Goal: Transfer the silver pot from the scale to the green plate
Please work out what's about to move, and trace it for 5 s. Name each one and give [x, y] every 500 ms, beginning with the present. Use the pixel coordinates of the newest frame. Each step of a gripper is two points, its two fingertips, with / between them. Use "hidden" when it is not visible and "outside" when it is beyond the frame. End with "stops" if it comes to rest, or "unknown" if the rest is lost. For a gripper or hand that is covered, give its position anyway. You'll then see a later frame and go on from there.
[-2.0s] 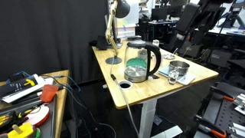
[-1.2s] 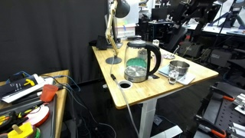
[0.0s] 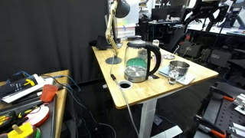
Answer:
silver pot: [179, 68] [179, 68] [179, 68] [179, 68] [179, 68] [179, 68] [179, 68] [179, 68] [178, 68] [175, 64] [173, 60]
gripper: [206, 32]/[184, 32] [197, 43]/[178, 44] [187, 51]/[170, 51] [186, 51]/[169, 52] [185, 56]/[170, 56] [176, 61]/[162, 60] [173, 63]/[161, 62] [174, 67]/[163, 66] [170, 67]/[164, 66] [167, 67]/[167, 67] [164, 62]/[163, 62]

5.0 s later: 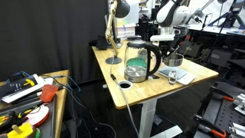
silver pot: [173, 60] [165, 55] [157, 51] [149, 51] [142, 53] [139, 56] [137, 59] [137, 61] stops
gripper: [164, 62]/[163, 62] [156, 52]/[156, 52] [149, 52]/[149, 52] [143, 52]/[143, 52] [136, 55]/[136, 55] [133, 57]/[133, 57] [131, 60]/[130, 59] [132, 59]/[129, 59] [135, 58]/[127, 57] [139, 53]/[129, 52] [148, 50]/[138, 50]

